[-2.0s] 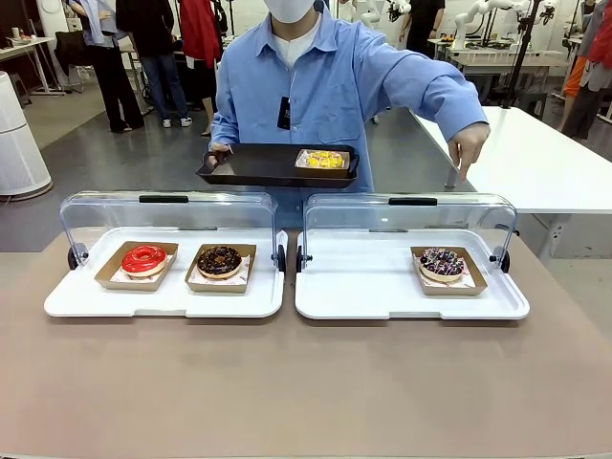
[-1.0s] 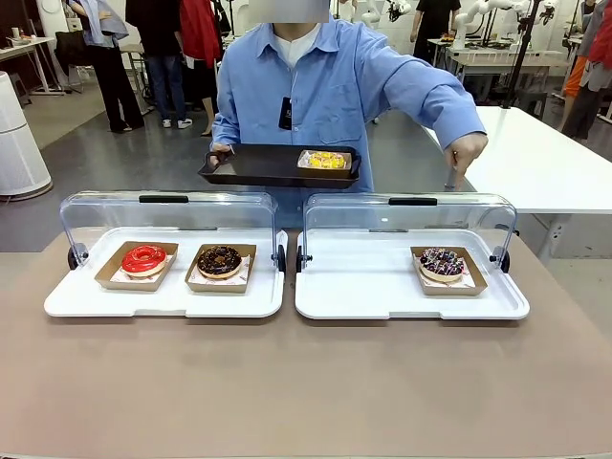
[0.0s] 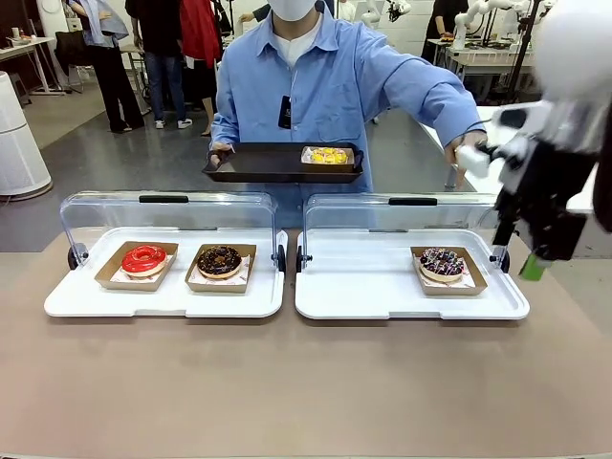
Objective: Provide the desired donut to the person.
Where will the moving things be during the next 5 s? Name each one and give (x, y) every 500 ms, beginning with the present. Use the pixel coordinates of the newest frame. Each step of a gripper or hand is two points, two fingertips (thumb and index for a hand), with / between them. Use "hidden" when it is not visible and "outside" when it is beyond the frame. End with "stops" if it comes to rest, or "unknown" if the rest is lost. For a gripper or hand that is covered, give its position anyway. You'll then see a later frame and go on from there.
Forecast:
robot's right gripper: (500, 247)/(527, 278) (465, 254)/(483, 290) (468, 251)/(484, 287) (465, 252)/(481, 288) (461, 262)/(470, 296) (444, 274)/(447, 304) (444, 271)/(448, 302) (438, 276)/(447, 306) (431, 268)/(441, 297) (428, 271)/(438, 298) (428, 276)/(437, 303)

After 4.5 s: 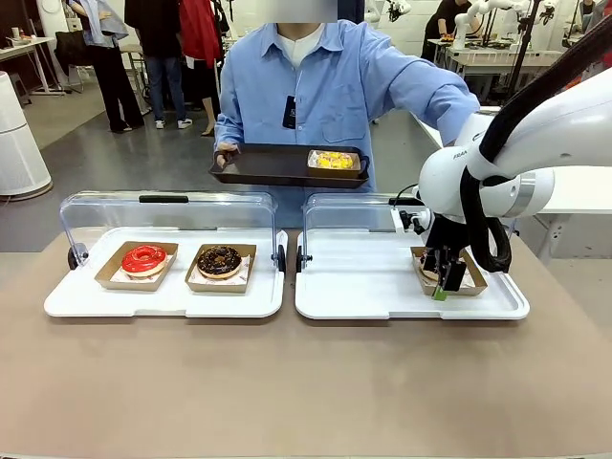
chocolate sprinkle donut in paper box: (447, 270) (447, 270) (447, 270) (447, 270) (447, 270) (447, 270) (447, 270) (448, 270) (449, 273) (453, 276) (460, 281)
human hand on the right: (450, 165)/(456, 190) (448, 160)/(454, 183) (447, 154)/(452, 176) (413, 155)/(417, 175) (379, 156)/(382, 174) (369, 156)/(372, 173) (365, 155)/(369, 172) stops
robot's right gripper: (428, 271)/(438, 298) (428, 276)/(437, 303) (427, 275)/(436, 302) (426, 275)/(435, 302) (428, 277)/(438, 304) (430, 278)/(440, 304) (430, 278)/(440, 304) (433, 292)/(435, 297) (433, 292)/(435, 297) (434, 294)/(434, 294) (441, 295)/(441, 295)

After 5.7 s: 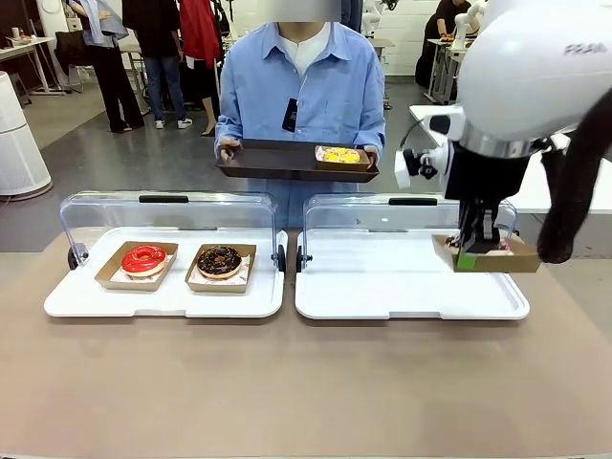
chocolate sprinkle donut in paper box: (486, 253) (509, 203) (505, 200) (505, 200) (505, 200) (476, 193) (404, 177) (332, 160) (285, 151) (274, 151) (265, 156)
black serving tray: (297, 161) (297, 159) (296, 154) (288, 155) (290, 166) (292, 172) stops
yellow donut in paper box: (342, 159) (342, 156) (343, 150) (344, 151) (350, 163) (354, 170) stops
human hand on the left: (239, 143)/(227, 157) (239, 141)/(226, 154) (236, 140)/(223, 150) (220, 141)/(204, 156) (218, 148)/(202, 164) (217, 152)/(201, 168) (218, 152)/(203, 168) (219, 151)/(204, 168) (219, 150)/(204, 168) (217, 148)/(204, 166) (216, 146)/(204, 164)
human hand on the right: (365, 148)/(371, 164) (365, 146)/(370, 161) (367, 142)/(373, 155) (373, 137)/(380, 156) (378, 146)/(387, 166) (382, 152)/(392, 172) stops
robot's right gripper: (464, 268)/(464, 268) (478, 218)/(478, 219) (477, 213)/(477, 214) (476, 213)/(476, 214) (476, 213)/(477, 214) (458, 178)/(458, 179) (329, 122)/(329, 123) (263, 150)/(262, 151) (251, 153)/(251, 154) (251, 153)/(250, 153) (236, 165)/(235, 165)

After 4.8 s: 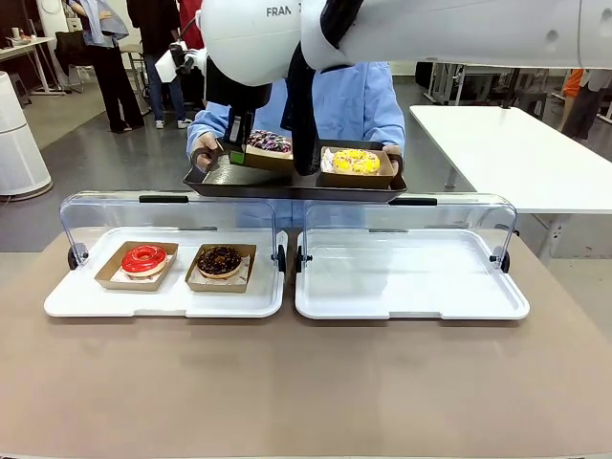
chocolate sprinkle donut in paper box: (268, 152) (264, 152) (264, 154) (265, 161) (264, 167) (262, 168) (259, 171) (257, 169) (268, 159) (303, 146) (361, 140)
black serving tray: (295, 170) (295, 170) (295, 171) (294, 172) (293, 173) (292, 172) (288, 174) (287, 173) (296, 163) (326, 151) (374, 143)
yellow donut in paper box: (357, 167) (357, 166) (356, 167) (355, 168) (355, 170) (353, 171) (349, 172) (347, 170) (352, 159) (373, 144) (407, 132)
human hand on the left: (216, 147)/(204, 164) (216, 146)/(204, 164) (215, 146)/(203, 164) (213, 147)/(202, 165) (213, 148)/(202, 167) (210, 150)/(200, 168) (206, 153)/(196, 171) (203, 153)/(194, 170) (214, 147)/(205, 163) (248, 142)/(244, 155) (308, 138)/(314, 152)
human hand on the right: (384, 148)/(395, 169) (384, 148)/(395, 168) (384, 149)/(394, 169) (382, 150)/(393, 170) (382, 151)/(393, 171) (380, 151)/(390, 171) (376, 152)/(385, 172) (373, 151)/(382, 170) (374, 143)/(383, 159) (383, 132)/(392, 142) (398, 121)/(406, 126)
robot's right gripper: (239, 159)/(239, 159) (239, 162)/(239, 163) (237, 157)/(236, 157) (241, 159)/(238, 168) (242, 152)/(236, 168) (243, 143)/(233, 168) (252, 136)/(245, 163) (372, 128)/(373, 165) (488, 173)/(496, 214) (495, 177)/(502, 218) (494, 177)/(501, 218)

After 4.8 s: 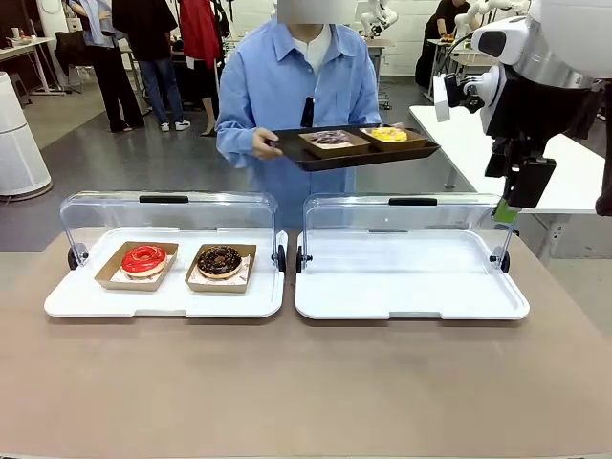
chocolate sprinkle donut in paper box: (334, 143) (401, 136) (448, 135) (489, 141) (512, 151) (530, 159) (532, 163) (535, 167) stops
black serving tray: (351, 147) (408, 136) (440, 133) (478, 139) (501, 148) (520, 157) (522, 160) (523, 164) stops
yellow donut in paper box: (392, 138) (429, 124) (448, 119) (474, 125) (493, 135) (508, 143) (510, 147) (511, 151) stops
human hand on the left: (278, 140)/(281, 153) (354, 137)/(364, 150) (419, 140)/(429, 152) (483, 157)/(477, 164) (510, 169)/(507, 177) (532, 178)/(531, 187) (536, 181)/(535, 189) (539, 184)/(539, 191) stops
human hand on the right: (395, 125)/(403, 132) (402, 114)/(412, 118) (408, 113)/(420, 116) (433, 119)/(443, 122) (458, 125)/(459, 132) (480, 131)/(472, 140) (482, 134)/(475, 143) (485, 138)/(478, 145) stops
robot's right gripper: (494, 177)/(501, 218) (494, 177)/(501, 218) (492, 179)/(500, 220) (524, 186)/(561, 214) (551, 192)/(589, 227) (515, 234)/(540, 265) (524, 210)/(546, 237) stops

